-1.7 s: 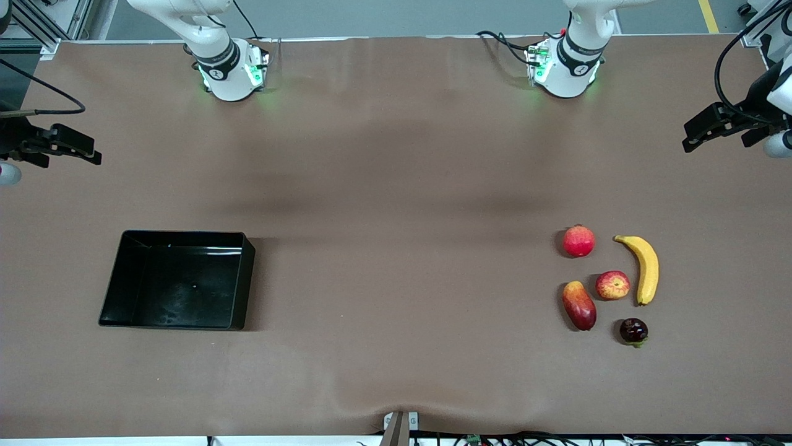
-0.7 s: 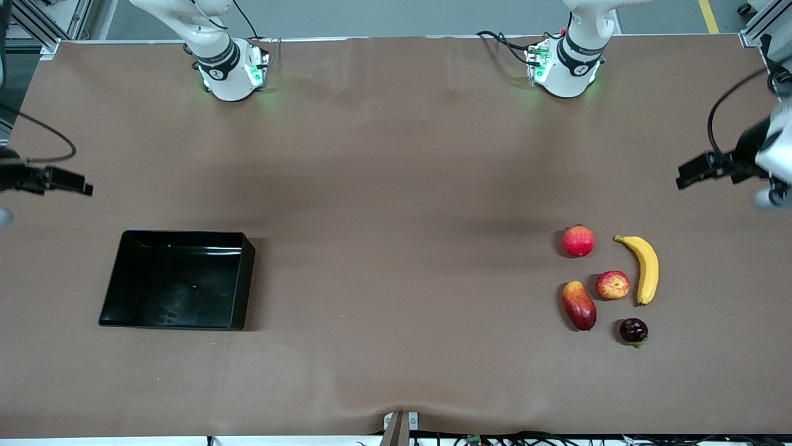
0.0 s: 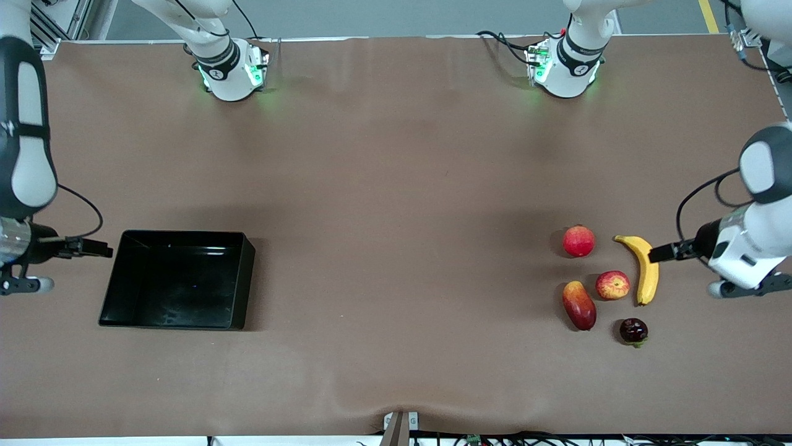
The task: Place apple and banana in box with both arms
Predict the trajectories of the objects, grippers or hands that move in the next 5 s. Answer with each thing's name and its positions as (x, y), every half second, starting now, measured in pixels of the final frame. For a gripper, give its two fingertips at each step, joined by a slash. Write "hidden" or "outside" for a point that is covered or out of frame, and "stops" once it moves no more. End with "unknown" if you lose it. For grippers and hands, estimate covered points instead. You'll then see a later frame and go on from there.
black box: (177, 280) (177, 280) (177, 280) (177, 280) (175, 279) (173, 267) (180, 238) (255, 226) (348, 220) (416, 224) (442, 226)
red-yellow apple: (613, 285) (613, 285) (613, 285) (613, 285) (613, 285) (615, 281) (620, 268) (617, 262) (611, 257) (608, 254) (598, 254)
robot's left gripper: (652, 258)/(691, 252) (629, 276)/(664, 270) (612, 282)/(644, 276) (604, 291)/(635, 285) (601, 289)/(629, 284) (602, 288)/(627, 285) (609, 270)/(638, 267) (601, 262)/(631, 262) (596, 258)/(626, 258) (594, 256)/(624, 256) (588, 256)/(619, 256)
robot's right gripper: (70, 253)/(108, 252) (88, 273)/(121, 270) (110, 276)/(142, 271) (116, 282)/(145, 277) (131, 279)/(135, 279) (100, 279)/(101, 279) (101, 254)/(103, 254) (202, 247)/(204, 247) (279, 232)/(280, 232) (357, 219)/(358, 219) (383, 219)/(384, 219)

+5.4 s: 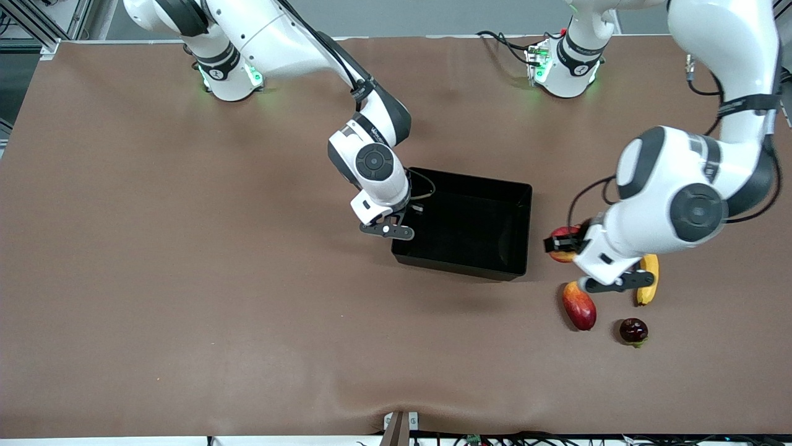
red-yellow apple: (566, 244) (536, 232) (509, 230) (492, 229) stops
robot's left gripper: (552, 248)/(582, 244) (522, 236)/(552, 231) (492, 235)/(518, 228) (482, 233)/(507, 227) (480, 236)/(505, 230) (476, 239)/(507, 231) (550, 239)/(590, 230) (637, 255)/(675, 252) (638, 267)/(671, 269) (632, 271)/(665, 274) (642, 268)/(664, 270)
robot's right gripper: (402, 217)/(403, 217) (400, 218)/(413, 220) (391, 218)/(423, 222) (377, 235)/(411, 238) (308, 249)/(346, 249) (269, 244)/(308, 247) (205, 237)/(246, 232) (104, 207)/(149, 197) (26, 155)/(78, 149) (32, 147)/(81, 145) (19, 151)/(72, 151)

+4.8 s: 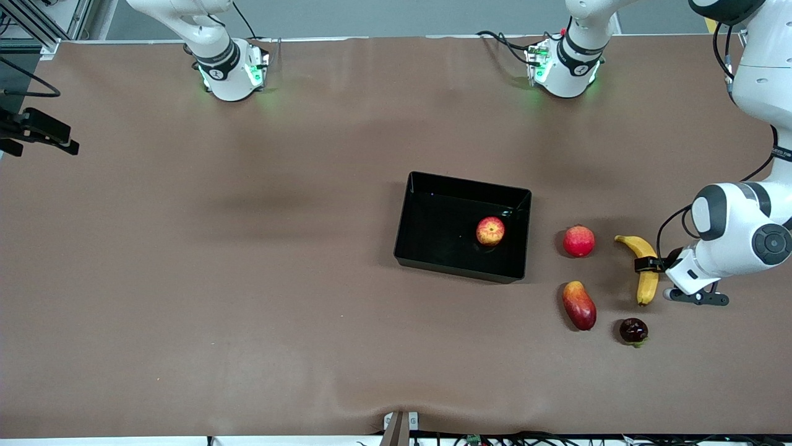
yellow banana: (643, 266) (648, 266) (632, 252) (558, 235) (497, 224) (459, 218) (442, 222) (437, 227) stops
robot's left gripper: (638, 269)/(670, 272) (646, 268)/(659, 269) (636, 254)/(651, 256) (557, 238)/(571, 237) (487, 223)/(501, 219) (452, 215)/(465, 212) (441, 222)/(453, 220) (435, 226)/(448, 224) (452, 247)/(485, 240) (562, 259)/(605, 246) (626, 235)/(675, 222)
robot's right gripper: (23, 151)/(75, 150) (15, 151)/(69, 151) (13, 151)/(67, 150) (16, 152)/(71, 150) (17, 176)/(71, 176) (23, 199)/(76, 199) (21, 197)/(75, 196) (26, 181)/(80, 179) (20, 167)/(75, 165) (18, 160)/(72, 158) (15, 152)/(70, 150)

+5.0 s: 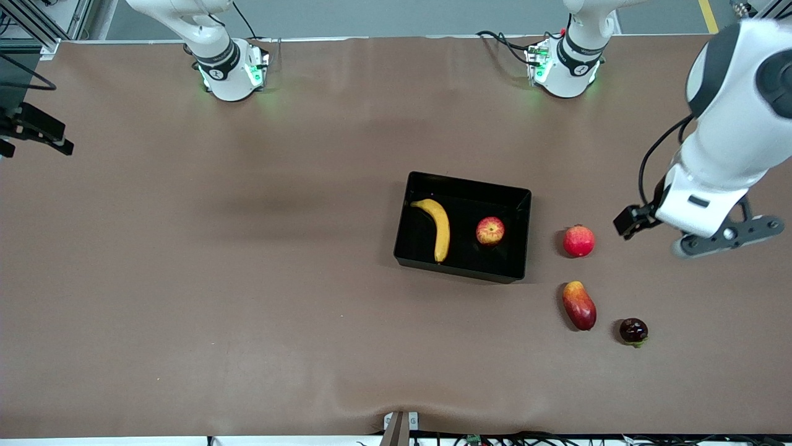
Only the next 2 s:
robot's left gripper: (626, 235)/(675, 222) (665, 202)/(717, 194) (673, 165)/(726, 160) (666, 137)/(718, 133) (665, 133)/(716, 132)
robot's right gripper: (15, 152)/(69, 150) (10, 131)/(64, 129) stops

